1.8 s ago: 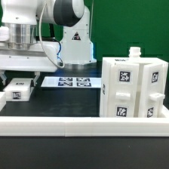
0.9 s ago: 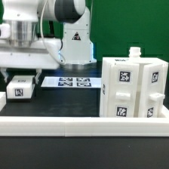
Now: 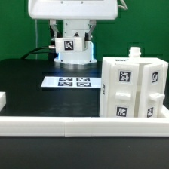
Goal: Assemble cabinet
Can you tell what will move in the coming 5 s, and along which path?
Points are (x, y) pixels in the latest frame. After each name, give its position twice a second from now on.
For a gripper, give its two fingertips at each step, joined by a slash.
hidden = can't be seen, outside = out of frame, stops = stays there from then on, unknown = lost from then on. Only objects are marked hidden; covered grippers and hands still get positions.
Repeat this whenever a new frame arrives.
white rectangular cabinet top: (71, 45) (71, 46) (105, 41) (126, 38) (131, 39) (138, 39) (142, 38) (137, 39) (137, 39) (139, 39) (138, 41)
gripper: (60, 40)/(83, 40) (60, 41)/(83, 42) (83, 31)/(109, 31) (114, 34)/(141, 34) (115, 37)/(142, 37) (121, 36)/(149, 36) (125, 36)/(153, 35) (120, 37)/(148, 36) (120, 37)/(149, 36) (120, 39)/(148, 38) (119, 42)/(148, 41)

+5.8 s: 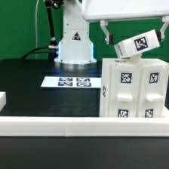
gripper: (114, 43)/(155, 41) (117, 35)/(160, 32) (115, 36)/(158, 33) (113, 42)/(155, 40) (115, 45)/(155, 43) (120, 45)/(150, 43) (120, 45)/(150, 43) (123, 47)/(149, 40) (129, 49)/(141, 40) (135, 49)/(138, 40) (132, 39)/(140, 24)

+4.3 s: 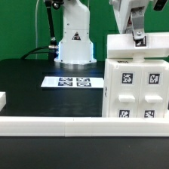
gripper: (134, 48)/(139, 40) (133, 46)/(139, 33) (132, 35)/(141, 18) (136, 31)/(156, 18) (132, 30)/(163, 17) (126, 26)/outside (126, 24)/(160, 22) (134, 28)/(145, 30) (136, 30)/(137, 33) (134, 40)/(136, 40) (128, 43)/(131, 43)

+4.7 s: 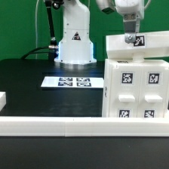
gripper: (131, 41)/(134, 41) (129, 41)/(130, 41) (129, 34)/(129, 34) (132, 33)/(132, 33) (129, 38)/(134, 40) (124, 37)/(138, 38) (132, 40)/(150, 41) (131, 45)/(149, 47) (130, 47)/(149, 49) (133, 46)/(147, 47) (132, 47)/(147, 47)

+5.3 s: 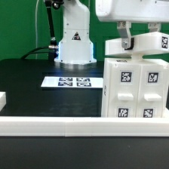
white rectangular cabinet top: (138, 45) (137, 45) (137, 45) (135, 45) (136, 45) (133, 45) (135, 44) (135, 45) (129, 46) stops
white cabinet body with two doors: (135, 90) (135, 89) (133, 89) (130, 87) (129, 87) (129, 86) (130, 86) (129, 87) (125, 87) stops
gripper: (131, 47)/(149, 46) (129, 47)/(147, 46) (127, 47)/(148, 45) (124, 48)/(146, 46) (121, 48)/(148, 47) (121, 47)/(149, 48) (124, 46)/(147, 49) (132, 46)/(144, 50) (141, 45)/(145, 50) (143, 36)/(149, 40) (143, 35)/(152, 39)

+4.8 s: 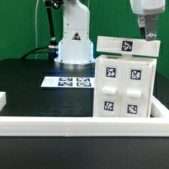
white rectangular cabinet top: (128, 46) (128, 46) (128, 46) (128, 46) (128, 46) (128, 46) (128, 46) (128, 47) (128, 47) (130, 48) (132, 48)
gripper: (144, 36)/(150, 39) (139, 35)/(162, 39) (130, 36)/(167, 37) (131, 33)/outside (134, 35)/(161, 32) (139, 39)/(145, 34) (136, 48)/(137, 42) (131, 51)/(133, 45) (130, 50)/(134, 46) (123, 50)/(139, 47) (119, 49)/(145, 48)

